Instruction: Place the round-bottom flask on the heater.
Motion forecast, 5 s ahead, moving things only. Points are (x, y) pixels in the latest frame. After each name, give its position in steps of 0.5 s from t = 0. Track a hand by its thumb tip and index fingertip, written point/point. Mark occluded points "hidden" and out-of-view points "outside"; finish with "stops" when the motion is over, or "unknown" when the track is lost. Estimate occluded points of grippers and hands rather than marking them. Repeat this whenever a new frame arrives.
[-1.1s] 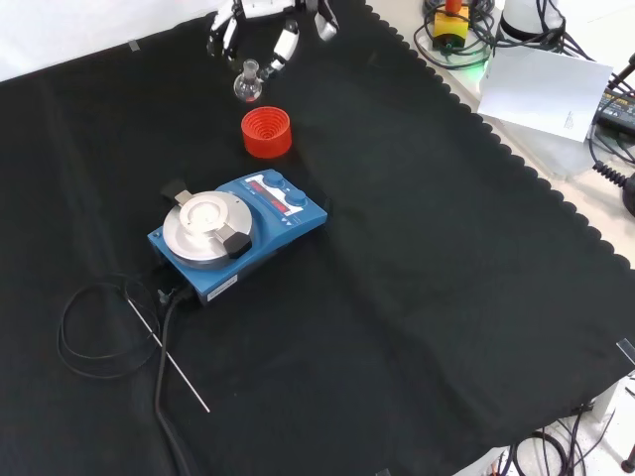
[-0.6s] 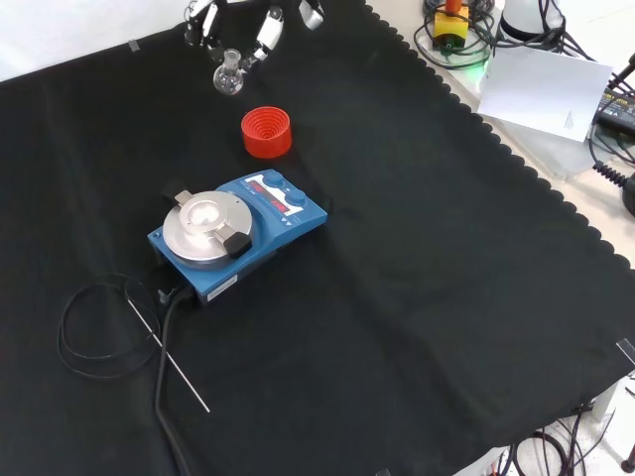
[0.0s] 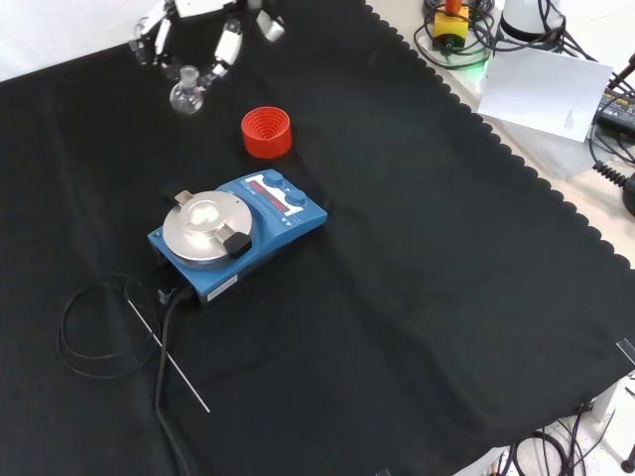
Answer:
glass round-bottom flask: (187, 93) (149, 137) (167, 176) (176, 185) (181, 191) (186, 192) (192, 190) (195, 198) (197, 204) stops
white five-fingered robot hand: (202, 83)/(176, 75) (163, 127)/(136, 119) (180, 164)/(151, 161) (190, 173)/(162, 172) (195, 180)/(166, 181) (200, 181)/(171, 184) (205, 178)/(176, 181) (207, 186)/(177, 189) (208, 191)/(178, 195) (207, 191)/(177, 194) (212, 187)/(172, 194)

